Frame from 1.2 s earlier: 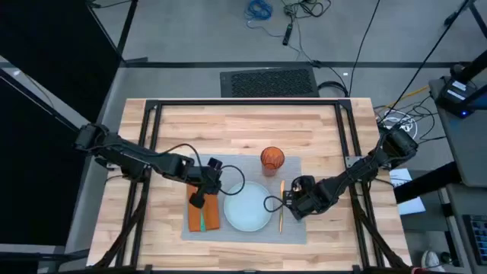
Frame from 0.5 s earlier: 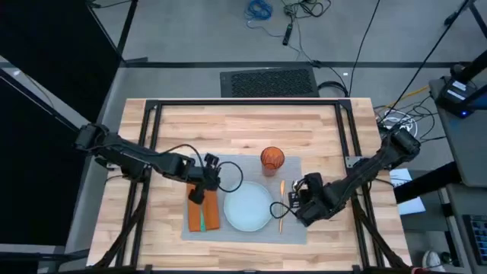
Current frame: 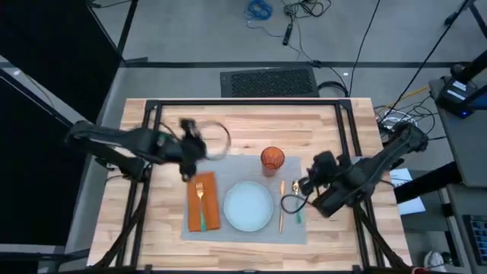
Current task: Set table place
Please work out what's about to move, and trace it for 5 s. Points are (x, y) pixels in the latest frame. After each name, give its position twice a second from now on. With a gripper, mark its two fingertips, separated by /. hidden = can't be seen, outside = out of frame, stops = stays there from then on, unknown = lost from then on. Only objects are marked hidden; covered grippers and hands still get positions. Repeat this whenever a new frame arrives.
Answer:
left gripper: (187, 179)/(193, 173) (147, 142)/(150, 132) (159, 130)/(161, 123) (172, 138)/(172, 136) (184, 142)/(184, 141) (181, 124)/(180, 123) (190, 126)/(189, 125) (198, 129)/(198, 127) (206, 129)/(206, 128) stops
right gripper: (300, 183)/(313, 174) (325, 135)/(329, 129) (341, 118)/(344, 110) (343, 123)/(346, 115) (334, 139)/(337, 132) (342, 127)/(342, 116) (341, 130)/(343, 120) (340, 132)/(343, 123) (341, 131)/(344, 123) (339, 119)/(342, 114) (320, 120)/(322, 119)

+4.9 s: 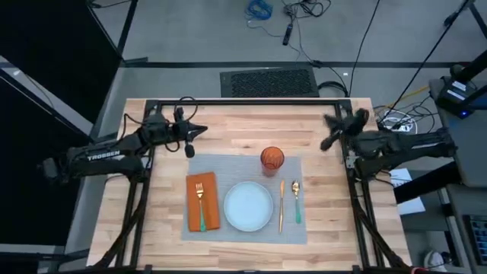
left gripper: (208, 128)/(208, 126) (210, 133)/(210, 131) (209, 130)/(208, 129) (203, 123)/(203, 122) (201, 129)/(201, 127) (197, 132)/(197, 131) (193, 136)/(193, 134) (194, 140)/(194, 138) (197, 144)/(197, 142) stops
right gripper: (324, 116)/(326, 115) (305, 136)/(305, 134) (299, 146)/(300, 144) (297, 150)/(298, 149) (297, 149)/(298, 147) (298, 145)/(299, 143) (300, 141)/(300, 139) (299, 142)/(299, 140) stops

